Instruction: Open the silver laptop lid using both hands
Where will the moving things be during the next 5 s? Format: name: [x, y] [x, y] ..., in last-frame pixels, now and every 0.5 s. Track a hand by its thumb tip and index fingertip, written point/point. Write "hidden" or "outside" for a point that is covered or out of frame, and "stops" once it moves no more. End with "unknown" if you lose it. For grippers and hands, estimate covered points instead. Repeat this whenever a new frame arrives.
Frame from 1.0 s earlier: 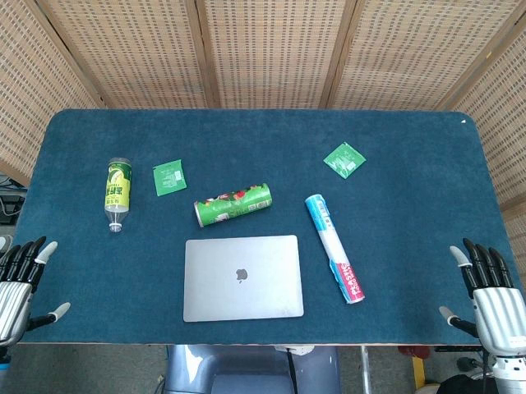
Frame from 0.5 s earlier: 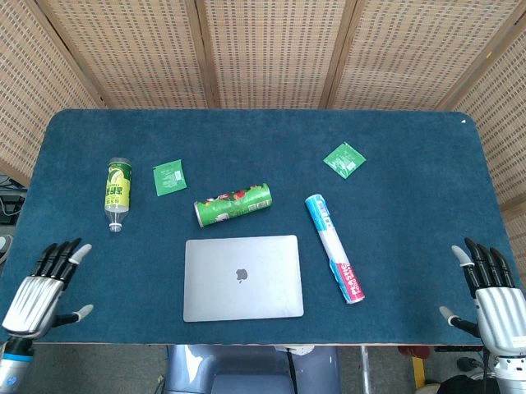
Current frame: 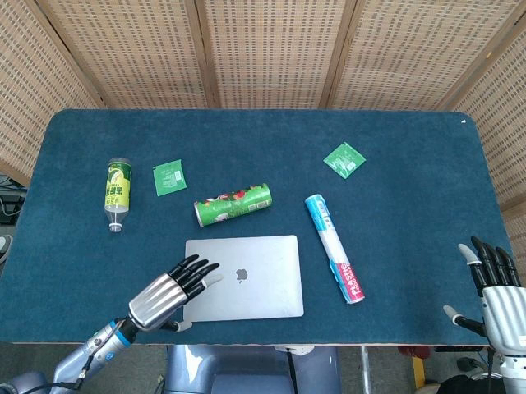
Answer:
silver laptop: [242, 278] [242, 278] [242, 278] [242, 278] [242, 276] [243, 265] [244, 249] [246, 241] stops
green chips can: [233, 204] [233, 204] [233, 204] [233, 204] [233, 204] [233, 202] [231, 197] [229, 193] stops
left robot hand: [191, 324]/[222, 277] [231, 328]/[270, 289] [237, 325]/[274, 287] [241, 323]/[278, 285] [243, 319]/[278, 283] [244, 306]/[276, 272] [247, 284]/[276, 250] [250, 264]/[276, 227] [245, 249]/[269, 214] [236, 246]/[259, 209] [228, 242]/[252, 204]
right robot hand: [445, 307]/[459, 245] [445, 305]/[459, 243] [446, 305]/[461, 242] [447, 305]/[463, 242] [447, 305]/[463, 242] [442, 304]/[456, 241] [427, 297]/[431, 242] [384, 279]/[363, 256] [325, 282]/[306, 268] [304, 278]/[289, 263] [302, 277]/[289, 267]

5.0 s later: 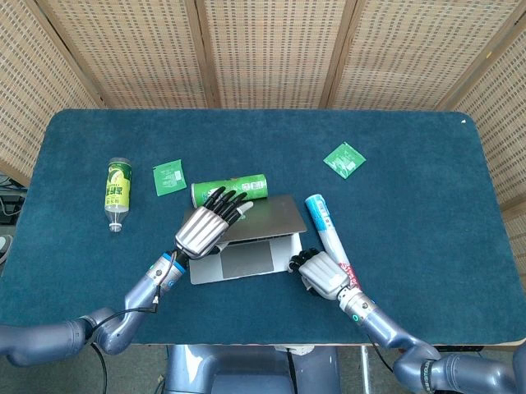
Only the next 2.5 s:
silver laptop: [243, 239] [241, 231] [238, 220] stops
left robot hand: [228, 242]/[252, 204] [206, 202]/[224, 165] [196, 177]/[210, 138] [192, 170]/[204, 132] [193, 180]/[208, 140] [135, 210]/[133, 146]
right robot hand: [302, 277]/[289, 267] [302, 277]/[290, 267] [300, 279]/[287, 270] [300, 279]/[288, 270] [298, 269]/[284, 255] [365, 253]/[353, 216]

